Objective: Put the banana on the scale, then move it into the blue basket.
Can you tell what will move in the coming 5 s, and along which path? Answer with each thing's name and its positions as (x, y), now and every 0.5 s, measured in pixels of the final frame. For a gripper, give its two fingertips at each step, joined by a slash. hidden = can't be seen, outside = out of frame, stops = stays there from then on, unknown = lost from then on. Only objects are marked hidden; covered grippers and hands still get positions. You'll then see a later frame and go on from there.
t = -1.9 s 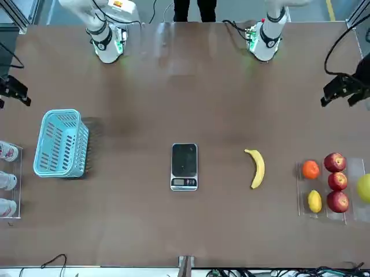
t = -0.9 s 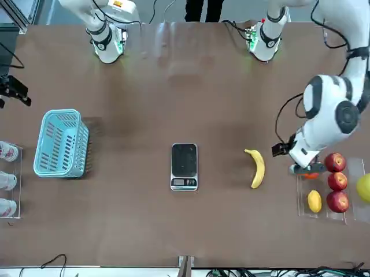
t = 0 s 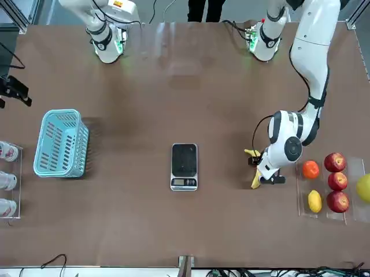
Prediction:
yellow banana: (258, 167) (257, 167) (258, 166) (220, 163) (196, 163) (182, 164) stops
left gripper: (29, 105)/(2, 107) (30, 106)/(3, 107) (31, 106)/(5, 109) (33, 107)/(6, 110) (34, 108)/(7, 110) (35, 109)/(9, 112) (36, 109)/(10, 112) (35, 109)/(9, 112) (52, 115)/(26, 119) (97, 128)/(73, 133) (158, 146)/(137, 153)
right gripper: (250, 164)/(270, 165) (255, 164)/(264, 165) (257, 162)/(266, 163) (219, 158)/(228, 160) (194, 159)/(203, 159) (180, 160)/(189, 159) (176, 160)/(193, 160) (181, 158)/(199, 159) (224, 167)/(245, 168) (267, 156)/(291, 156) (304, 129)/(330, 128)

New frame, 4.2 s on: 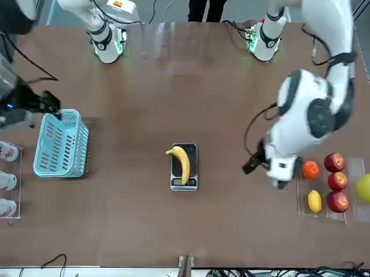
yellow banana: (182, 163) (182, 163) (182, 163) (182, 163) (183, 163) (181, 166) (151, 173) (76, 157) (53, 140) (52, 142) (58, 146)
left gripper: (60, 118)/(34, 122) (121, 136)/(98, 141) (183, 153)/(162, 161) (193, 157)/(175, 164) (191, 159)/(179, 163) (186, 162)/(178, 165) (158, 168)/(149, 171) (82, 153)/(73, 155) (60, 138)/(51, 139) (58, 139)/(50, 141) (56, 135)/(43, 137)
right gripper: (245, 171)/(267, 173) (282, 145)/(306, 145) (319, 118)/(345, 117) (318, 104)/(345, 104) (319, 105)/(346, 104) (322, 107)/(349, 106) (322, 107)/(349, 105) (323, 106)/(351, 104) stops

